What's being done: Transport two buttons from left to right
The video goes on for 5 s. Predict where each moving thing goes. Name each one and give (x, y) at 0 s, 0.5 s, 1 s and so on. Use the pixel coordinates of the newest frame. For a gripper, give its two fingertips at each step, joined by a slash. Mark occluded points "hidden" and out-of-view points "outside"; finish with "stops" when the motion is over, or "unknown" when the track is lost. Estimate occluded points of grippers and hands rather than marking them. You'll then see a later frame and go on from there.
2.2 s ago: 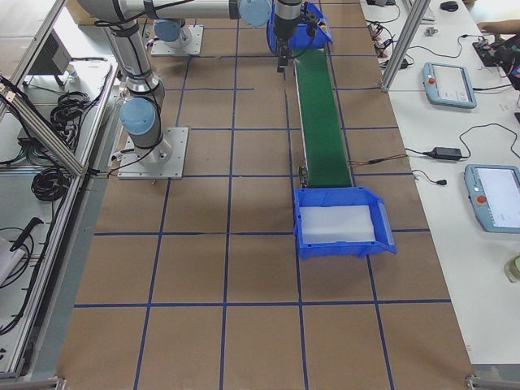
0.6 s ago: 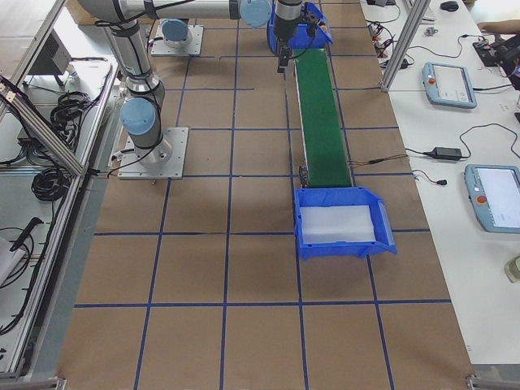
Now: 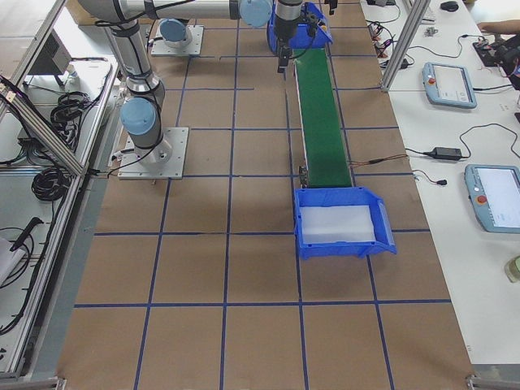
robot's left gripper: (325, 5)/(330, 15) (326, 11)/(329, 20) (324, 17)/(327, 26) (322, 20)/(325, 29) (322, 19)/(325, 28) (322, 18)/(324, 27) (321, 19)/(323, 28) (320, 20)/(323, 30) (320, 22)/(322, 31) (322, 16)/(324, 23) outside/(325, 7)

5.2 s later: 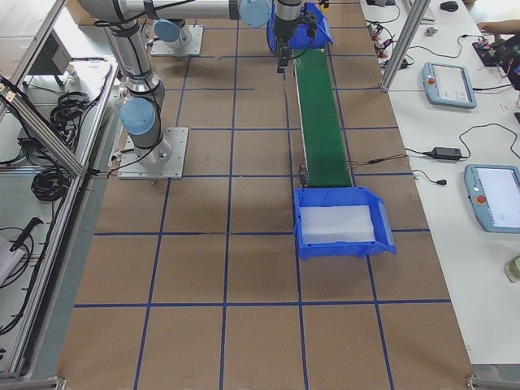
yellow push button: (320, 3) (319, 21) (318, 39) (317, 54) (317, 56) (318, 57) (318, 59) (318, 61) (318, 63) stops
robot's left gripper: (323, 0)/(325, 9) (323, 20)/(326, 28) (324, 34)/(327, 44) (322, 30)/(327, 41) (326, 10)/(331, 19) (322, 6)/(326, 14) (318, 15)/(322, 23) (316, 19)/(320, 27) (315, 22)/(320, 30) stops

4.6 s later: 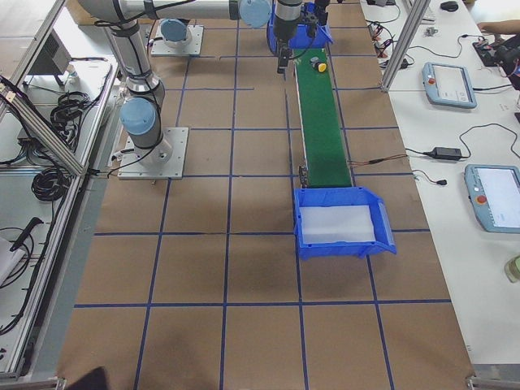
yellow push button: (318, 65) (318, 66) (319, 68) (319, 70) (319, 72) (320, 74) (320, 76) (320, 77) (321, 79) stops
robot's right gripper: (278, 56)/(280, 73) (278, 56)/(280, 73) (278, 56)/(280, 73) (278, 56)/(280, 73) (278, 56)/(280, 73) (281, 55)/(282, 71) (291, 56)/(289, 72) (297, 61)/(288, 75) (304, 66)/(293, 78) (317, 74)/(305, 87) (327, 72)/(316, 85)

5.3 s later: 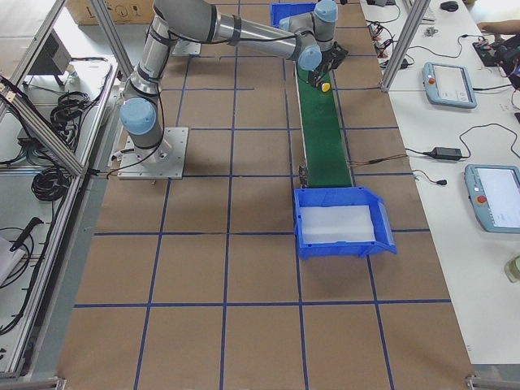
yellow push button: (322, 85) (322, 87) (323, 89) (323, 91) (323, 93) (325, 100) (328, 113) (326, 136) (319, 165) (327, 184) (337, 201)
robot's left gripper: (319, 25)/(322, 33) (319, 22)/(321, 29) (319, 16)/(322, 23) outside/(322, 5) (322, 15)/(325, 23) (323, 34)/(327, 42) (321, 35)/(326, 45) (321, 31)/(327, 40) (324, 15)/(330, 24) outside/(329, 5) outside/(327, 3)
robot's right gripper: (324, 73)/(313, 86) (322, 76)/(312, 88) (324, 77)/(314, 90) (327, 86)/(319, 98) (326, 92)/(322, 99) (327, 97)/(325, 101) (333, 110)/(333, 115) (336, 134)/(338, 140) (326, 165)/(328, 172) (329, 184)/(332, 192) (342, 200)/(345, 209)

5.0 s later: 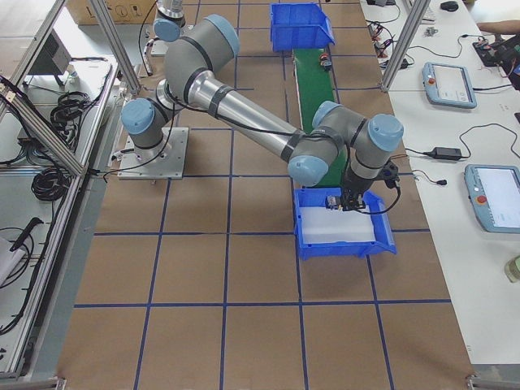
yellow push button: (338, 202) (338, 209) (338, 215) (336, 218) stops
red push button: (325, 62) (325, 64) (326, 66) (326, 68) (327, 70) (327, 71) (328, 73) (328, 76) (329, 78) (329, 80) (329, 83)
robot's right gripper: (342, 201)/(345, 209) (344, 208)/(347, 217) (343, 214)/(345, 222) (338, 214)/(340, 222) (335, 215)/(338, 224) (335, 206)/(342, 228) (338, 188)/(346, 212) (341, 144)/(351, 165) (341, 100)/(350, 118) (329, 83)/(340, 98) (329, 80)/(336, 95)

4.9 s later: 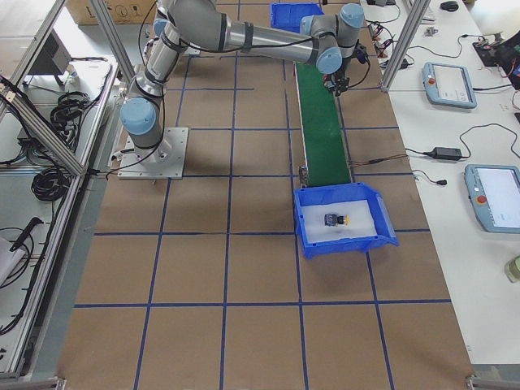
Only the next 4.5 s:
red push button: (329, 82) (329, 84) (330, 87) (330, 89) (330, 90) (330, 92) (331, 94) (334, 109) (336, 135) (339, 161)
robot's right gripper: (328, 80)/(337, 95) (332, 82)/(335, 97) (336, 79)/(337, 95) (335, 80)/(336, 96) (334, 82)/(335, 98) (333, 89)/(334, 99) (335, 91)/(336, 100) (341, 102)/(344, 111) (348, 144)/(353, 153) (345, 171)/(352, 182)

